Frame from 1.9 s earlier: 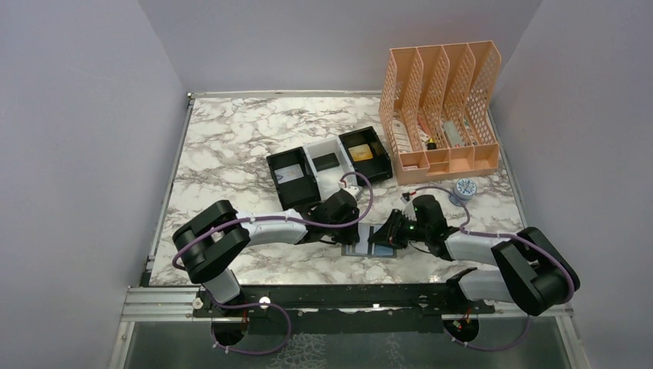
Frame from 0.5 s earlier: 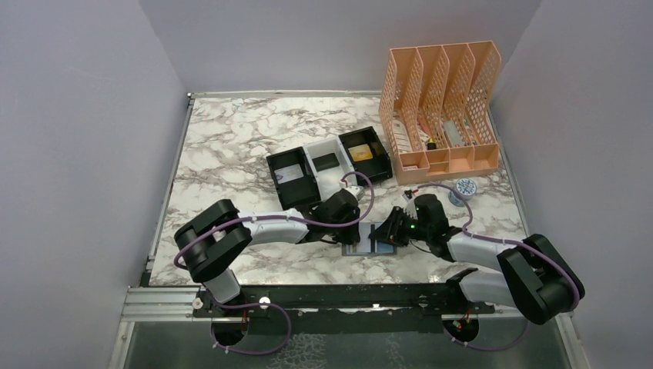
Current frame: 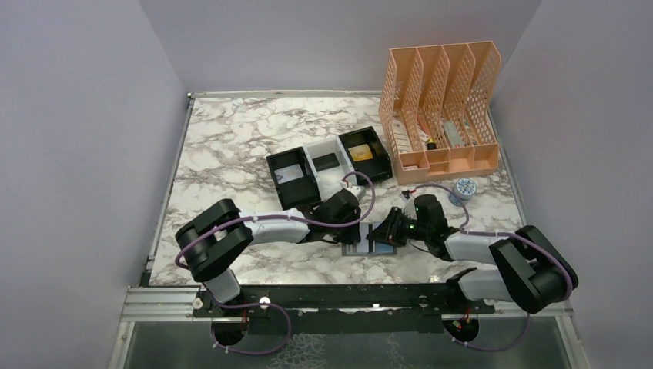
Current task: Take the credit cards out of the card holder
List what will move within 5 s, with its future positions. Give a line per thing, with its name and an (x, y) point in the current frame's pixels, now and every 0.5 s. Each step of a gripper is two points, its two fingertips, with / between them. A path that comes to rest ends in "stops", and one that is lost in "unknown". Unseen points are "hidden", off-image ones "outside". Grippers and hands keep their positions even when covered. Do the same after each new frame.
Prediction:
silver credit card: (365, 239) (372, 232) (378, 220) (381, 203) (374, 192) (359, 192) (322, 196) hidden hidden hidden hidden
robot's left gripper: (357, 239)/(359, 239) (357, 239)/(359, 239) (352, 237)/(356, 239) (331, 216)/(352, 223) (266, 188)/(296, 188) (222, 193)/(253, 186) (212, 190)/(243, 181) (201, 191)/(233, 179) stops
robot's right gripper: (367, 236)/(370, 238) (370, 236)/(370, 236) (385, 217)/(386, 217) (383, 203)/(384, 203) (378, 192)/(379, 191) (363, 193)/(364, 191) (312, 193)/(312, 191) (296, 181)/(296, 179) (290, 181)/(290, 179) (291, 172)/(291, 170) (287, 172)/(287, 170)

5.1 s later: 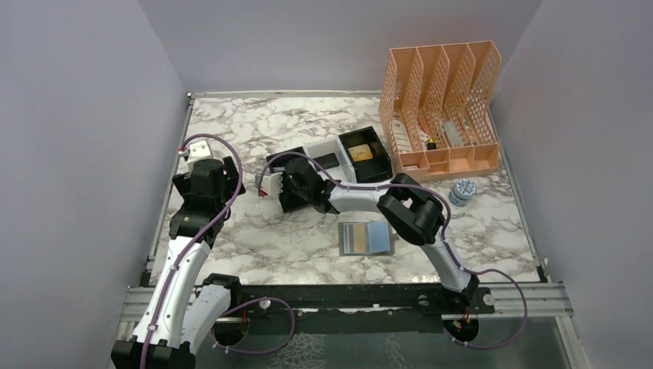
robot's left gripper: (199, 190)/(231, 179) (199, 190)/(231, 178) (199, 190)/(231, 178) (201, 189)/(232, 178) (206, 187)/(238, 179) (209, 188)/(241, 180) (210, 188)/(241, 180) (210, 188)/(242, 180) (244, 184)/(271, 180) (301, 210)/(322, 212) (332, 231)/(348, 232)
robot's right gripper: (286, 172)/(286, 171) (285, 180)/(285, 168) (286, 181)/(287, 166) (292, 155)/(310, 133) (332, 186)/(354, 178) (351, 225)/(366, 222) (351, 230)/(363, 228) (353, 229)/(359, 228) stops

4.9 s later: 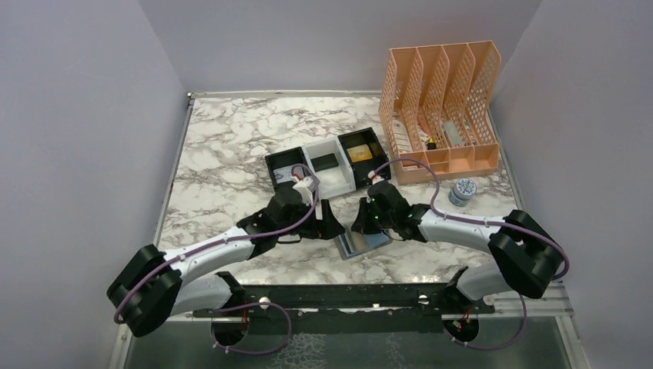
gold credit card: (357, 241) (359, 242) (359, 242) (359, 242) (360, 241) hidden hidden hidden (379, 236) stops
robot's left gripper: (327, 227)/(345, 229) (340, 233)/(355, 232) (347, 234)/(358, 233) (354, 237)/(357, 236) (353, 237)/(361, 236) (363, 235)/(375, 234) (369, 236)/(383, 237) (370, 236)/(386, 239) (375, 230)/(391, 234) (363, 231)/(379, 233) (368, 233)/(380, 235)
robot's right gripper: (352, 227)/(354, 227) (355, 228)/(356, 228) (356, 227)/(357, 228) (355, 227)/(357, 227) (366, 218)/(376, 218) (375, 217)/(385, 218) (376, 224)/(386, 227) (389, 219)/(401, 223) (388, 214)/(397, 217) (376, 222)/(381, 223) (379, 227)/(384, 228)

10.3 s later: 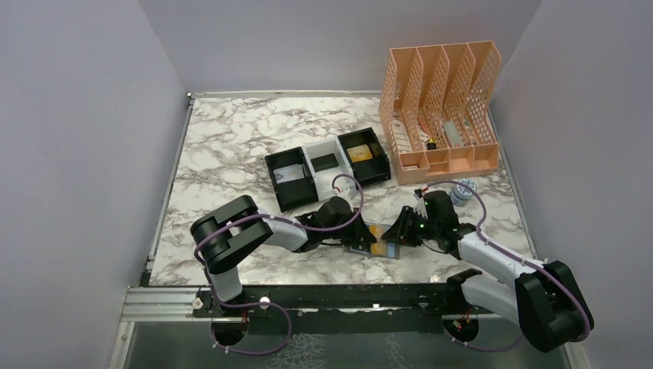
gold credit card: (377, 241) (373, 239) (368, 237) (356, 226) (347, 218) (339, 211) (339, 206) (346, 206) (352, 209) stops
robot's left gripper: (374, 240)/(376, 240) (377, 239)/(377, 239) (367, 237)/(367, 237) (354, 225)/(354, 225) (348, 225)/(348, 225) (336, 211)/(336, 211) (335, 208)/(335, 208) (343, 207)/(343, 207) (348, 208)/(348, 208) stops
robot's right gripper: (384, 236)/(389, 239) (384, 236)/(389, 238) (386, 234)/(391, 236) (378, 226)/(382, 227) (375, 230)/(380, 232) (375, 208)/(386, 208) (366, 206)/(371, 203) (361, 213)/(361, 209) (357, 211)/(356, 209) stops

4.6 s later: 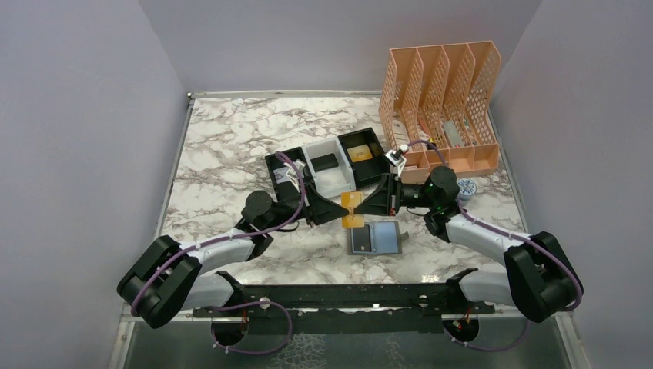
gold credit card: (352, 209) (352, 210) (359, 194) (372, 165) (364, 152) (356, 154) hidden hidden hidden hidden hidden
robot's left gripper: (349, 209)/(349, 209) (347, 213)/(348, 214) (345, 212)/(348, 215) (312, 208)/(330, 207) (285, 215)/(311, 212) stops
robot's right gripper: (354, 210)/(354, 210) (354, 210)/(354, 210) (354, 201)/(355, 201) (372, 166)/(373, 165) (368, 155)/(368, 154) (365, 149)/(365, 148) (362, 149)/(362, 148) (360, 151)/(361, 147) (359, 154)/(361, 148) (358, 151)/(358, 150) (354, 149)/(354, 148)

